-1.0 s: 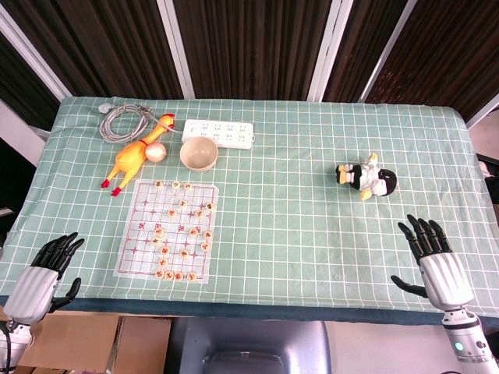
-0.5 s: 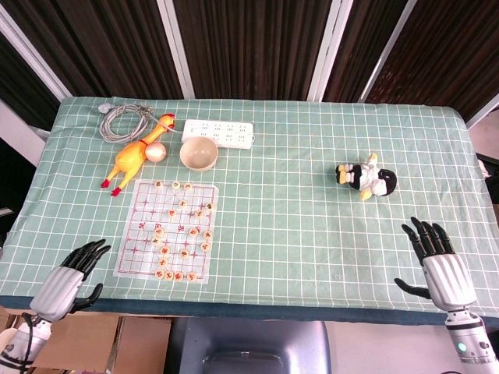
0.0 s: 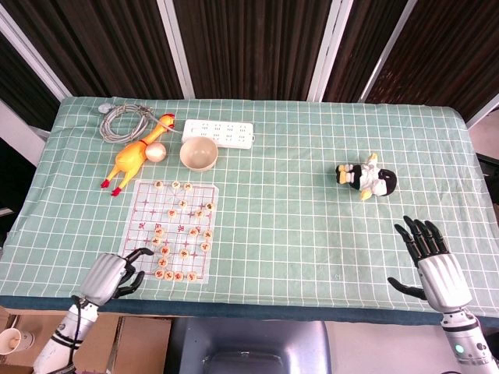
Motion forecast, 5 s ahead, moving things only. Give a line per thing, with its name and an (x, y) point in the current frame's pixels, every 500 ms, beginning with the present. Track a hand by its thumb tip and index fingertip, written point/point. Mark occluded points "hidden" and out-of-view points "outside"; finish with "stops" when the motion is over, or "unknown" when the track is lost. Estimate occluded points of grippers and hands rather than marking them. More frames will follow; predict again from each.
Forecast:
left robot hand: (143, 273)/(152, 253) (153, 266)/(161, 252) (154, 275)/(162, 261) (156, 280)/(162, 265) (157, 282)/(164, 268) (159, 281)/(165, 268) (159, 280)/(164, 269) (157, 280)/(162, 269) (150, 279)/(154, 267) (148, 280)/(155, 267) (140, 278)/(147, 260)

